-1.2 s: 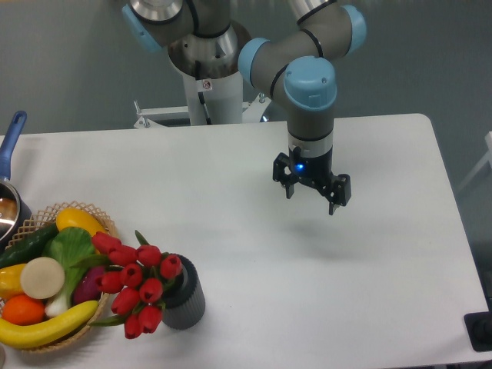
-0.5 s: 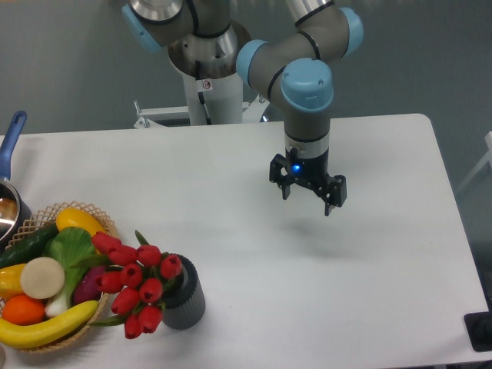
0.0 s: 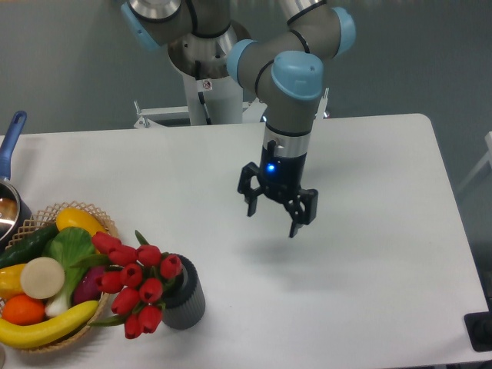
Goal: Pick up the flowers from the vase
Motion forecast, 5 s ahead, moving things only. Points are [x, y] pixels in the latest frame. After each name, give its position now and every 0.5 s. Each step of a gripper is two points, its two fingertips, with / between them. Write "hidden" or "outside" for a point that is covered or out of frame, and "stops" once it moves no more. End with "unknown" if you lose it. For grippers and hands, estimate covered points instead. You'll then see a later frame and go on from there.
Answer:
red tulip bouquet: [138, 285] [138, 285] [138, 285] [138, 285] [138, 285] [138, 285] [136, 284] [134, 282] [132, 280] [134, 277] [142, 269]
dark grey ribbed vase: [177, 291] [177, 291] [177, 291] [177, 291] [177, 291] [177, 291] [175, 291] [171, 291] [168, 291] stops
gripper: [291, 234]/[253, 214] [238, 245]/[200, 218] [217, 267]/[180, 233] [197, 280]/[162, 243] [185, 281]/[151, 244] [175, 286]/[142, 247] [165, 294]/[134, 254] [162, 295]/[135, 260] [148, 282]/[148, 282] [148, 280]/[148, 280] [147, 276]/[147, 276]

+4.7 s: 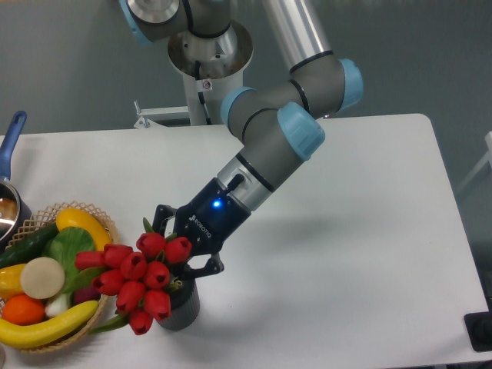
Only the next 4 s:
red tulip bouquet: [137, 276] [145, 263] [157, 247] [176, 228] [209, 212] [268, 211] [319, 228] [328, 239] [333, 244]
gripper: [148, 280]/[148, 280] [148, 266]/[148, 266] [153, 252]/[153, 252] [168, 240]/[168, 239] [190, 222]/[190, 222] [254, 219]/[254, 219] [310, 239]/[310, 239] [333, 234]/[333, 234] [337, 229]/[334, 229]

